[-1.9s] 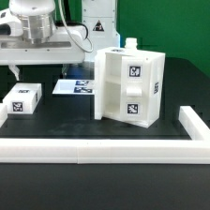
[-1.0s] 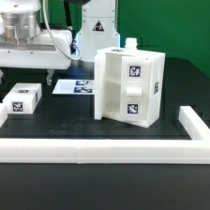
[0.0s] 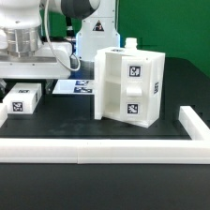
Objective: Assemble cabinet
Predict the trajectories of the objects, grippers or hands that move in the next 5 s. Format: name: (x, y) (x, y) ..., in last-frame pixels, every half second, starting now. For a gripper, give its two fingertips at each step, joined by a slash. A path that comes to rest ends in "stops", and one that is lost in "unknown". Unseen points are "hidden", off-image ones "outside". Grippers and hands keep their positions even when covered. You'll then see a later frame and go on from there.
white cabinet top block: (23, 97) (27, 98) (36, 90) (49, 73) (52, 70) (60, 56) (85, 29) (98, 24) (117, 22) (126, 25) (130, 28)
gripper: (7, 93)/(42, 93) (14, 93)/(40, 93) (20, 86)/(46, 86) (37, 68)/(63, 67) (40, 67)/(66, 66) (48, 52)/(74, 50) (79, 23)/(106, 23) (89, 19)/(117, 19) (101, 17)/(130, 18) (116, 21)/(145, 22) (115, 24)/(144, 25)

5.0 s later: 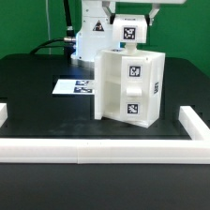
white cabinet top block: (130, 28) (132, 32) (136, 32) (134, 32) (133, 31) (132, 37) (131, 37) (131, 37) (126, 37) (123, 37) (122, 36)
white cabinet body with doors: (130, 85) (130, 85) (130, 85) (130, 85) (130, 85) (129, 85) (128, 85) (128, 85) (126, 85) (122, 85) (120, 84)
gripper: (115, 24)/(144, 25) (116, 28)/(145, 29) (119, 29)/(148, 29) (119, 28)/(149, 29) (117, 28)/(147, 29) (116, 34)/(145, 35) (115, 35)/(143, 35) (115, 35)/(143, 35) (115, 34)/(144, 36) (117, 33)/(143, 38) (121, 32)/(142, 39)

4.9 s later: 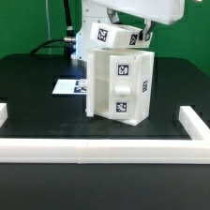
white cabinet top block: (122, 36) (125, 34) (126, 35) (124, 35) stops
gripper: (120, 32)/(142, 39) (129, 32)/(145, 40) (135, 32)/(144, 41) (133, 24)/(146, 35) (133, 13)/(148, 21) (125, 14)/(155, 23) (120, 15)/(159, 22) (127, 13)/(169, 13) (132, 15)/(165, 13) (143, 23)/(155, 17) (143, 28)/(145, 21)

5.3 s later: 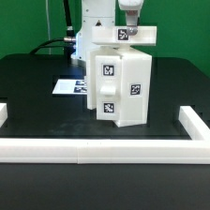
white cabinet top block: (124, 35) (125, 36) (125, 36) (125, 36) (125, 36) (129, 37) (132, 37) (134, 37) (136, 37) stops
white cabinet body with doors: (119, 85) (119, 85) (119, 84) (120, 84) (120, 84) (122, 84) (124, 84) (126, 84) stops
gripper: (133, 33)/(135, 27) (131, 37)/(132, 29) (129, 39)/(131, 32) (130, 39)/(131, 33) (126, 39)/(134, 33) (124, 39)/(142, 34) (125, 38)/(151, 36) (123, 37)/(152, 36) (123, 36)/(152, 37) (119, 35)/(146, 38) (123, 35)/(143, 39)

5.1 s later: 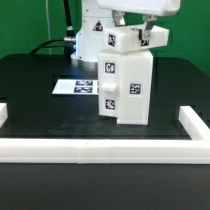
white cabinet top block: (136, 38) (140, 38) (140, 39) stops
gripper: (124, 35)/(142, 39) (131, 35)/(139, 39) (138, 35)/(135, 39) (138, 34)/(135, 40) (141, 21)/(137, 23) (134, 23)/(147, 27) (131, 22)/(158, 26) (127, 22)/(167, 25) (134, 24)/(177, 23) (137, 26)/(175, 23) (152, 30)/(170, 26)

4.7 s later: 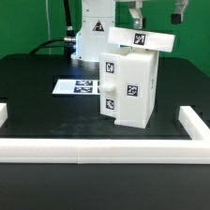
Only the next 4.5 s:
white cabinet top block: (141, 39) (141, 40) (142, 40) (142, 39) (142, 39) (143, 39) (149, 39) (155, 39) (159, 39) (163, 40)
white cabinet body with doors: (129, 86) (129, 86) (129, 86) (129, 86) (129, 86) (131, 86) (138, 84) (145, 83) (152, 83) (158, 82)
gripper: (143, 28)/(174, 24) (153, 33)/(165, 28) (154, 37)/(153, 31) (145, 37)/(147, 31) (145, 36)/(147, 32) (143, 36)/(149, 32) (141, 36)/(158, 33) (148, 36)/(172, 34) (149, 36)/(178, 35) (150, 35)/(180, 35)

